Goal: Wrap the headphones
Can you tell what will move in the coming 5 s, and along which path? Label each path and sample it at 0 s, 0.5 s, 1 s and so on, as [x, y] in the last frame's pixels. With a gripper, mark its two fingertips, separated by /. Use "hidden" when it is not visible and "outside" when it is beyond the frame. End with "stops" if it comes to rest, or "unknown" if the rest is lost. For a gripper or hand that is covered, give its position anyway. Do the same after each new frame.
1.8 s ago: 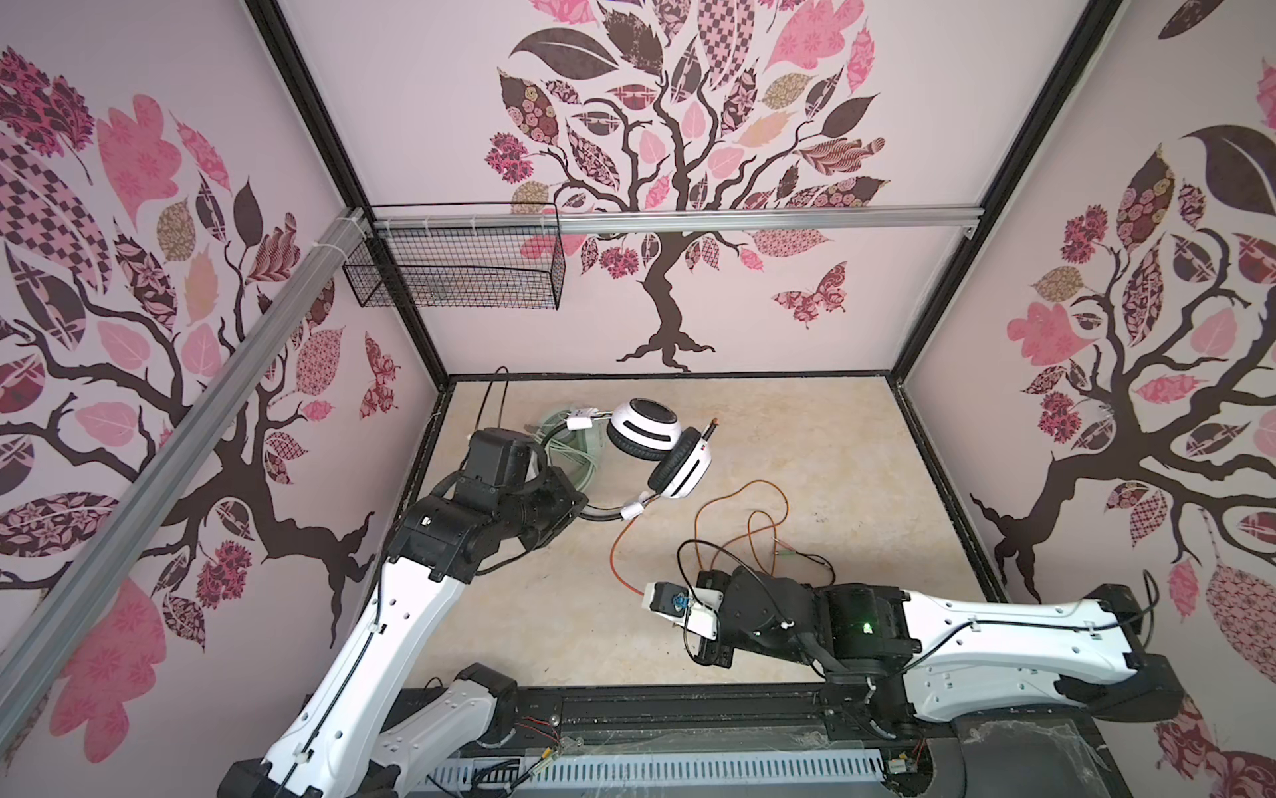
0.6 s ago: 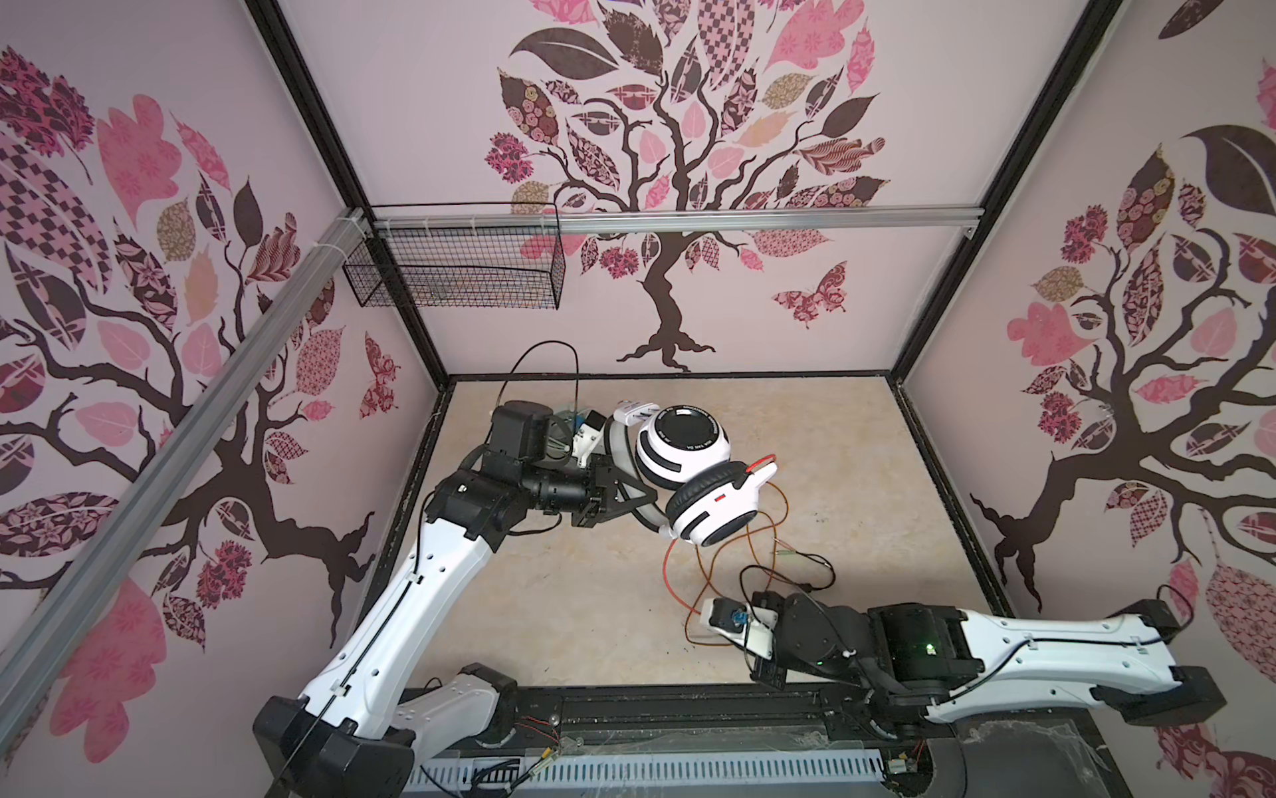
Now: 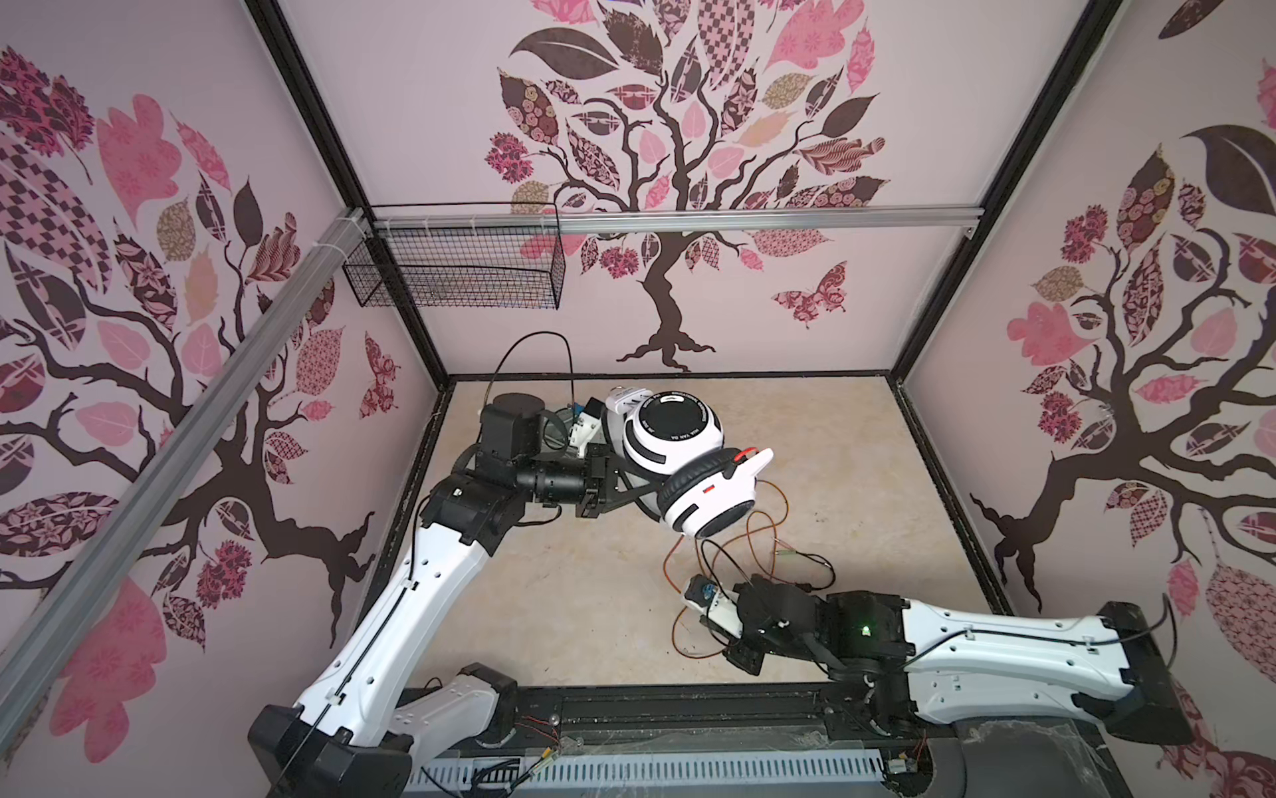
white and black headphones with red cable: [682, 463] [686, 433] [688, 430] [690, 428] [687, 441] [689, 446] [693, 433] [689, 443] [676, 476] [653, 519] [660, 557]
robot's left gripper: [659, 488]/[660, 487] [662, 452]/[663, 451] [657, 450]/[658, 449] [667, 458]/[668, 457] [663, 484]/[664, 483] [655, 492]/[656, 491] [655, 465]/[656, 464] [635, 449]/[636, 448] [606, 475]/[609, 475] [580, 508]/[583, 508] [588, 545]/[591, 545]
robot's right gripper: [703, 621]/[703, 619] [657, 651]/[657, 649] [651, 646]/[651, 644] [659, 611]/[660, 610] [694, 595]/[695, 593] [712, 587]/[713, 585] [664, 607]/[665, 606] [658, 637]/[658, 635] [637, 602]/[637, 600] [693, 515]/[694, 513] [732, 453]/[733, 451]

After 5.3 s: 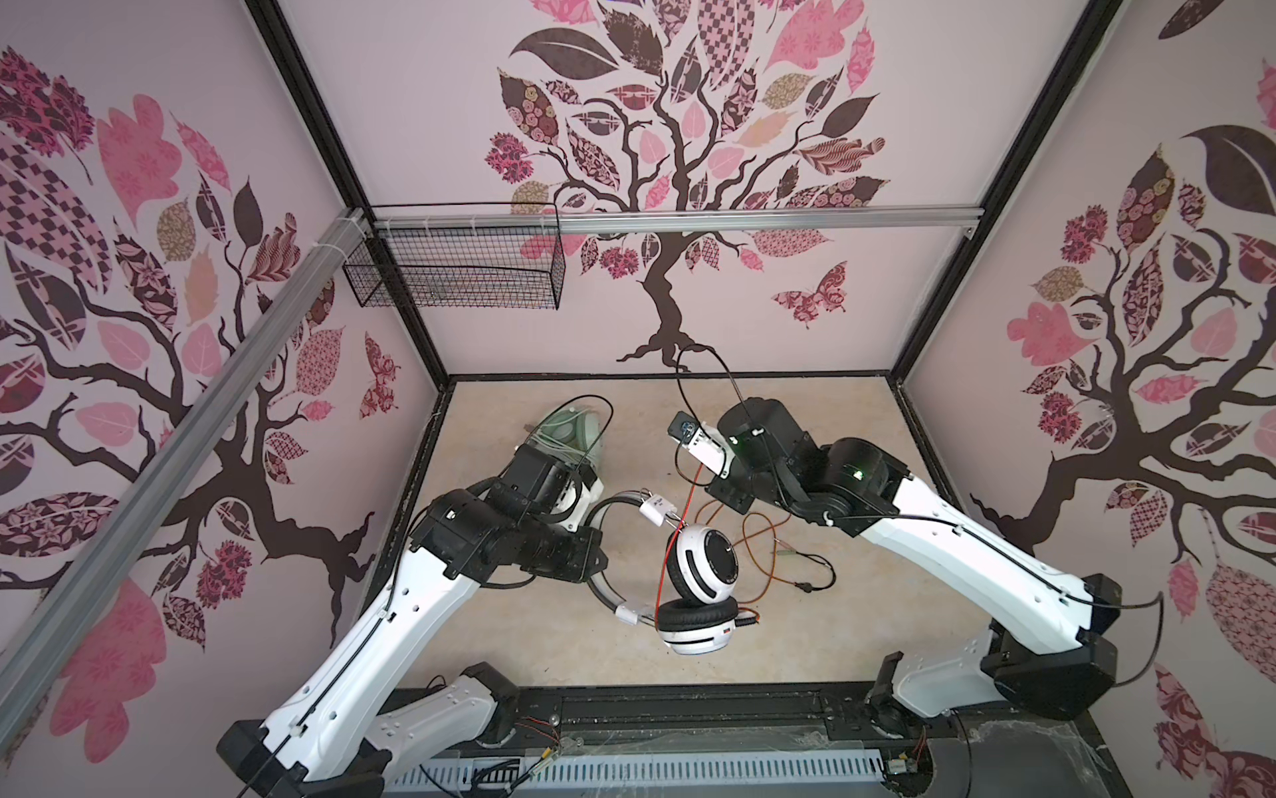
white and black headphones with red cable: [674, 577] [682, 587] [682, 576] [679, 492] [662, 447] [623, 407] [598, 423] [601, 466] [619, 515] [637, 563] [642, 578]
robot's left gripper: [603, 565]/[605, 565] [608, 583]/[610, 583] [612, 566]/[614, 566] [593, 504]/[595, 503] [594, 476]/[596, 475] [563, 450]/[565, 448] [523, 463]/[526, 461] [496, 499]/[498, 497] [514, 533]/[517, 532] [555, 576]/[558, 576] [578, 604]/[581, 604]
robot's right gripper: [710, 455]/[711, 454] [683, 444]/[684, 443] [668, 522]/[680, 505] [661, 564]/[671, 544] [676, 585]/[683, 567] [690, 603]/[690, 602] [685, 632]/[685, 631] [688, 592]/[689, 590] [691, 574]/[692, 572] [640, 483]/[640, 481] [628, 483]/[629, 482]

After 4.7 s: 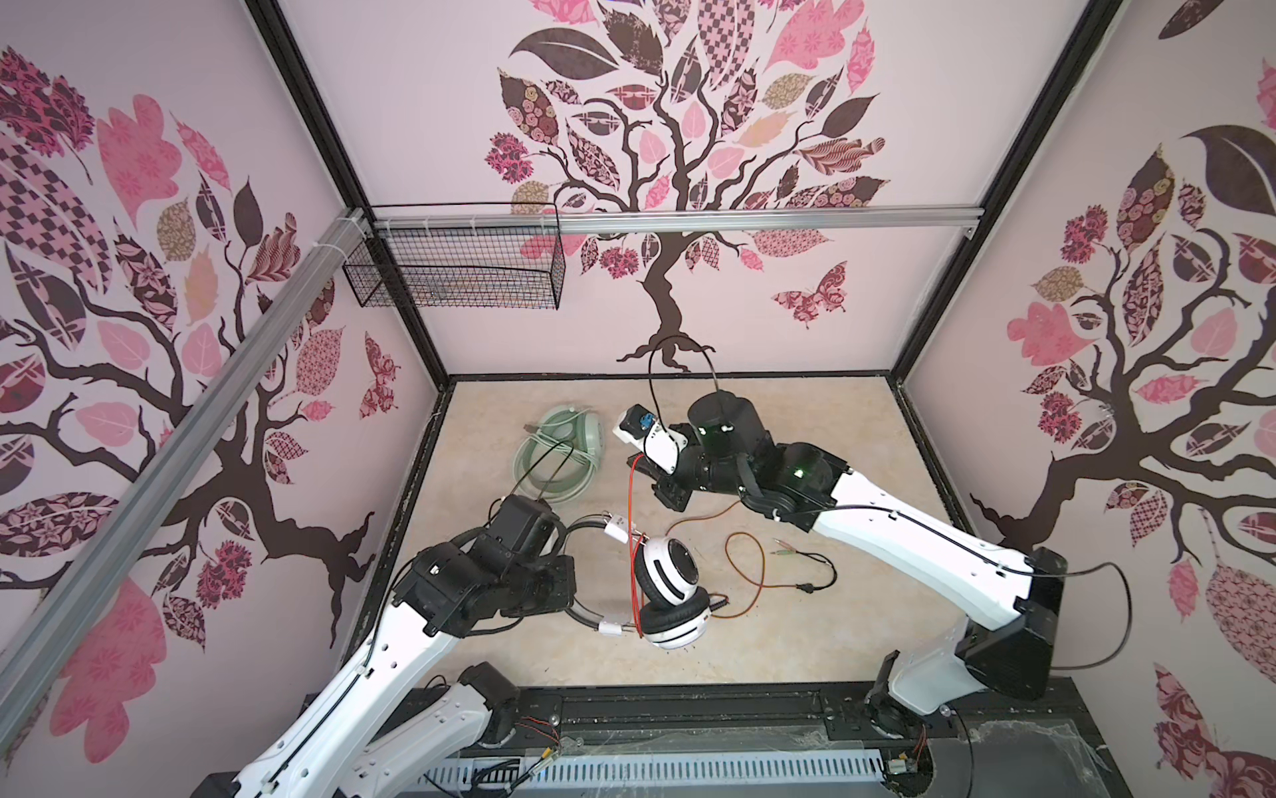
white and black headphones with red cable: [644, 583] [640, 576] [636, 569] [648, 561] stops
robot's left gripper: [571, 590]/[574, 590] [567, 604]/[570, 604] [561, 578]/[564, 577] [576, 568]/[578, 568] stops
robot's right gripper: [629, 463]/[630, 461] [653, 497]/[662, 485] [693, 550]/[714, 529] [731, 541]/[755, 522] [742, 538]/[769, 516] [709, 546]/[748, 514] [709, 558]/[739, 532] [671, 570]/[707, 532] [657, 563]/[695, 525] [649, 557]/[685, 522] [652, 551]/[684, 521]

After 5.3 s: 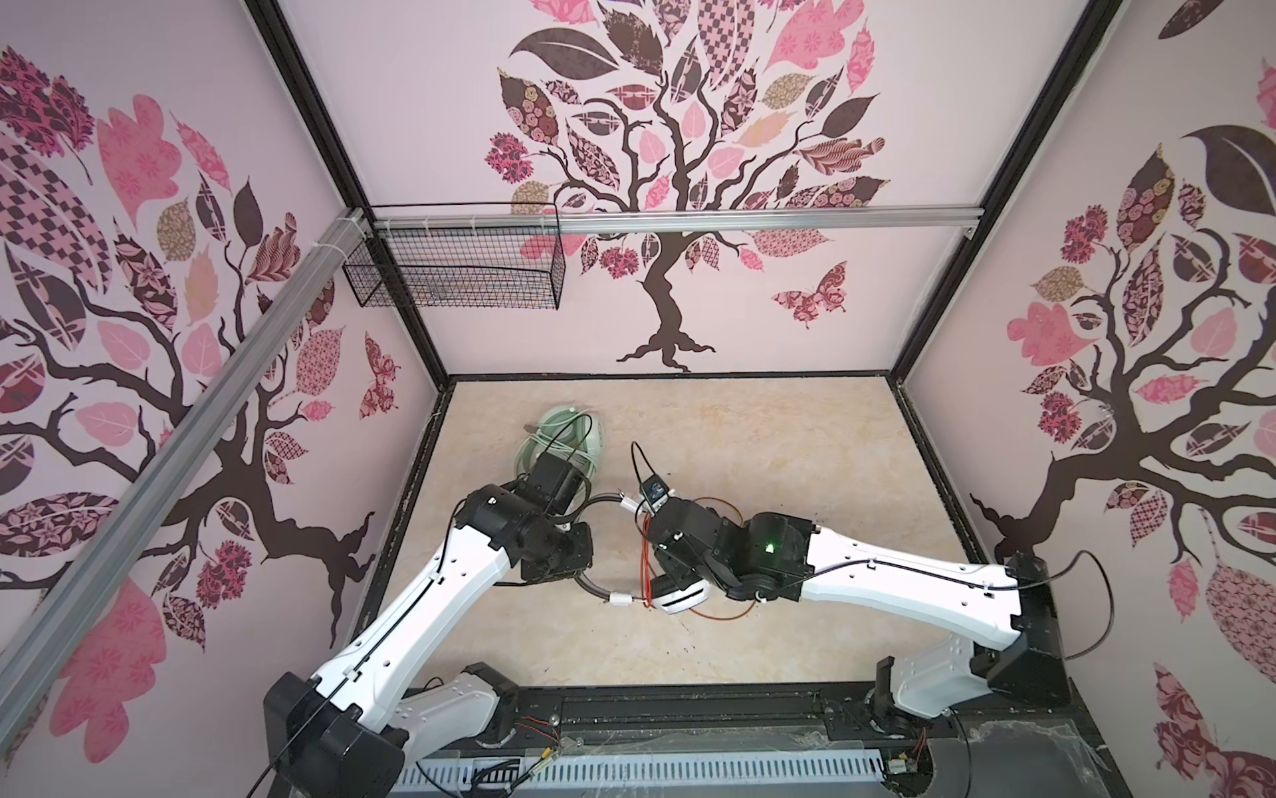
white and black headphones with red cable: [650, 557] [648, 559] [651, 544] [654, 529] [646, 539] [638, 550] [630, 558] [622, 554] [621, 545] [623, 543] [626, 535]
robot's left gripper: [581, 568]/[583, 567] [572, 568]/[597, 562] [576, 576]/[604, 569] [586, 567]/[611, 560] [565, 557]/[593, 548] [568, 553]/[570, 552] [555, 558]/[557, 558] [551, 547]/[553, 547] [549, 535]/[551, 535] [562, 527]/[564, 527] [560, 527]/[563, 526]
robot's right gripper: [658, 545]/[680, 526] [666, 541]/[684, 526] [670, 531]/[688, 517] [678, 511]/[697, 499] [671, 516]/[690, 505] [663, 525]/[682, 514] [663, 540]/[681, 524] [657, 546]/[675, 533] [653, 553]/[673, 541] [639, 582]/[675, 551] [725, 507]/[758, 490]

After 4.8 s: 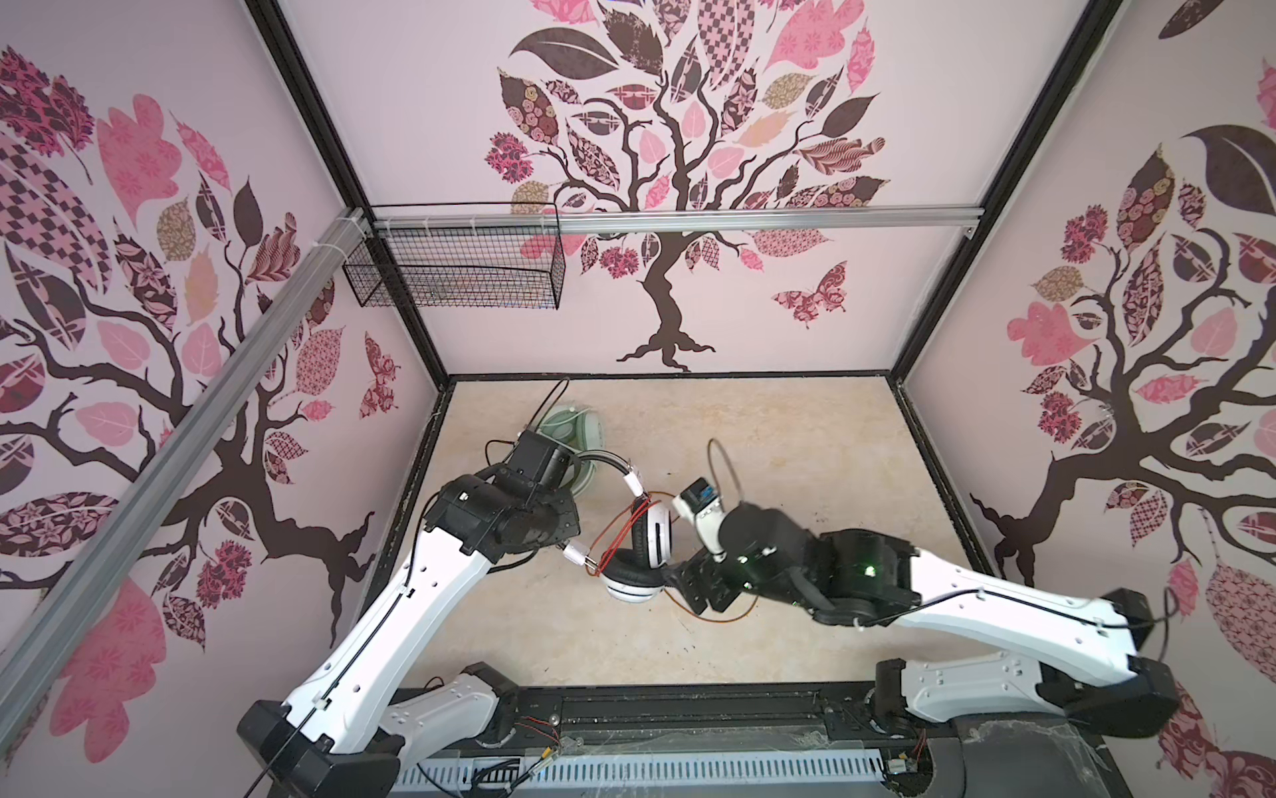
white and black headphones with red cable: [620, 533] [636, 539] [654, 525] [651, 507] [647, 489] [644, 471] [635, 445] [632, 439] [622, 429] [609, 442] [603, 484]
robot's left gripper: [558, 523]/[561, 523] [579, 525]/[581, 525] [596, 513]/[598, 512] [595, 490]/[597, 489] [588, 480]/[590, 479] [587, 462]/[589, 461] [575, 443]/[577, 442] [578, 447]/[579, 446] [577, 436]/[579, 435] [562, 458]/[564, 457] [534, 492]/[536, 491]
robot's right gripper: [664, 569]/[702, 535] [700, 559]/[722, 536] [677, 538]/[695, 509] [677, 521]/[704, 496] [666, 476]/[698, 455] [654, 464]/[667, 456] [652, 490]/[653, 489] [656, 510]/[657, 509] [638, 568]/[640, 568] [624, 638]/[625, 637] [666, 584]/[667, 582]

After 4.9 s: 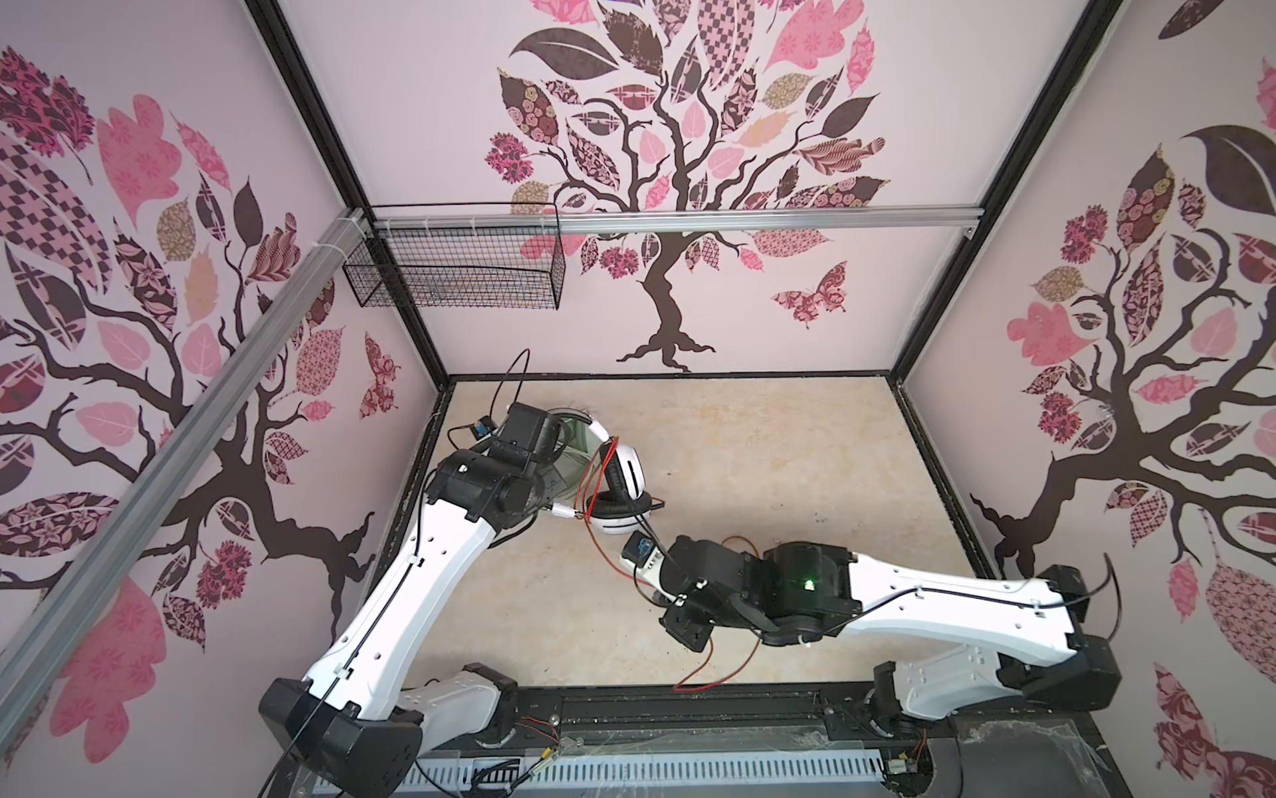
white and black headphones with red cable: [600, 475] [612, 519] [625, 545] [639, 558] [647, 543] [652, 510] [656, 476] [645, 444] [619, 437] [604, 488] [626, 532]
robot's left gripper: [534, 488]/[536, 487] [544, 513]/[546, 512] [561, 533]/[564, 533] [587, 537]/[589, 537] [601, 522]/[603, 522] [600, 484]/[602, 484] [600, 458]/[602, 458] [585, 447]/[586, 445] [556, 453]/[558, 451] [540, 499]/[542, 498] [565, 534]/[567, 534]
robot's right gripper: [656, 599]/[657, 597] [694, 529]/[696, 527] [708, 493]/[709, 491] [687, 473]/[688, 472] [663, 505]/[677, 494] [670, 547]/[682, 540] [675, 559]/[676, 559] [660, 591]/[661, 590] [638, 626]/[639, 624] [666, 546]/[668, 544] [688, 480]/[689, 478]

